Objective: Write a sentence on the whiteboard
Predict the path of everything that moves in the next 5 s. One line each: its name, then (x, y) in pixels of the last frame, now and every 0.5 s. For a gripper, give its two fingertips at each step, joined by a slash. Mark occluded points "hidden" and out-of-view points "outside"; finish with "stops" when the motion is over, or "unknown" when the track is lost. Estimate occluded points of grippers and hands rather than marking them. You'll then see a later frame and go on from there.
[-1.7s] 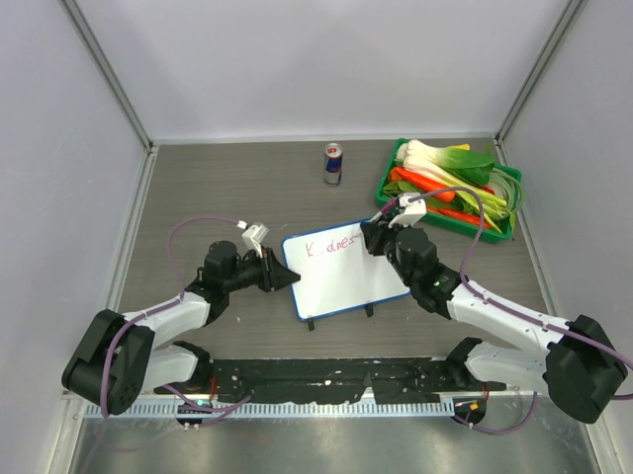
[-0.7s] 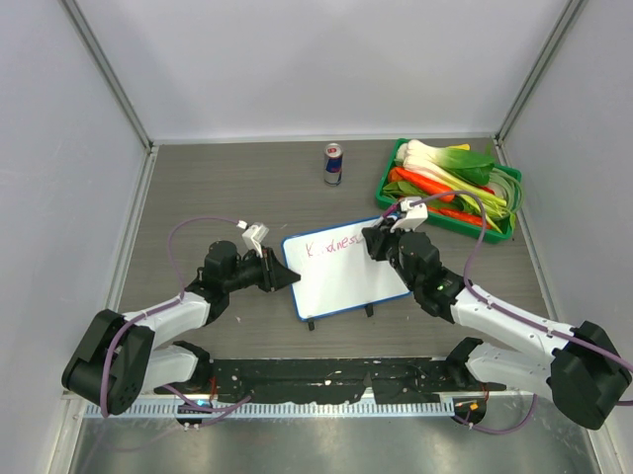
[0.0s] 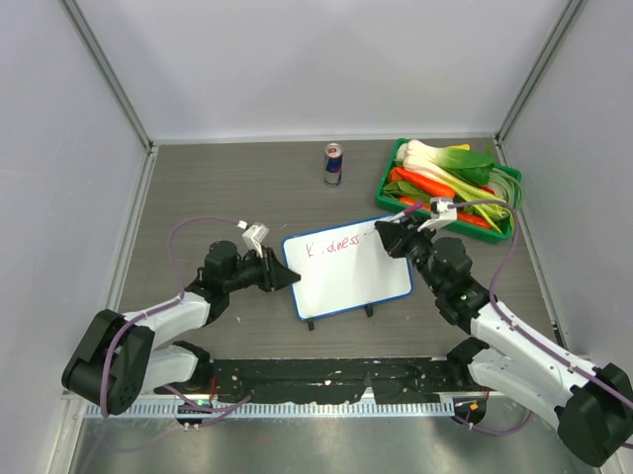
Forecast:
white marker with magenta cap: (394, 219) (399, 224) (403, 227) (403, 229) (398, 230) (393, 221) (389, 212) (388, 210) (389, 213) stops
robot's right gripper: (378, 223)/(381, 223) (386, 228)/(388, 227) (389, 232)/(392, 232) (390, 234)/(393, 234) (386, 236)/(389, 236) (380, 223)/(383, 223) (378, 217)/(381, 217) (376, 216)/(379, 216) (378, 217)/(381, 217) (379, 226)/(382, 226) (379, 226)/(382, 225)

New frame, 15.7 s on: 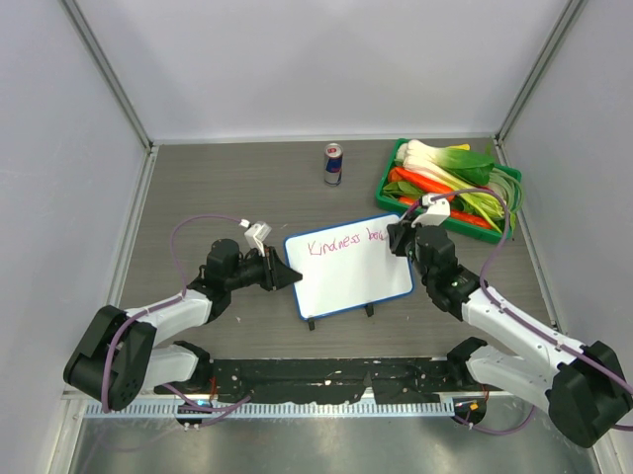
white marker with magenta cap: (402, 218) (400, 220) (401, 220) (407, 214) (407, 215) (409, 214) (408, 211) (407, 215) (408, 217) (413, 213) (414, 211)

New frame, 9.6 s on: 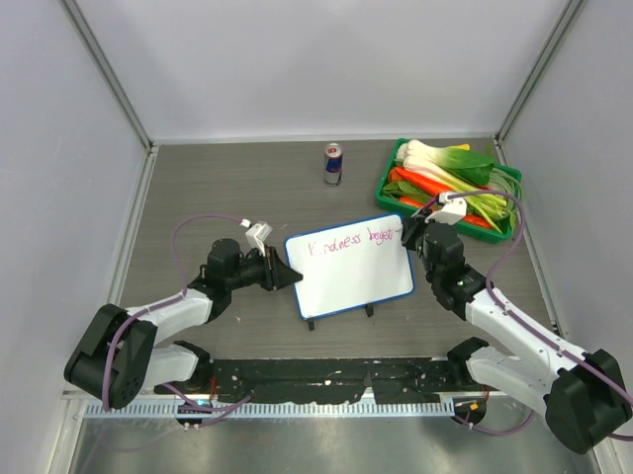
white marker with magenta cap: (417, 213) (417, 214) (418, 215) (416, 216) (433, 213) (427, 214) (406, 218) (382, 228) (363, 243) (369, 242) (374, 243)
robot's right gripper: (407, 219)/(410, 220) (405, 220)/(408, 221) (407, 223)/(410, 224) (404, 225)/(407, 226) (416, 216)/(419, 216) (414, 217)/(417, 218) (394, 225)/(397, 225) (362, 238)/(365, 238) (350, 250)/(353, 249) (355, 249)/(357, 248) (360, 250)/(362, 249)

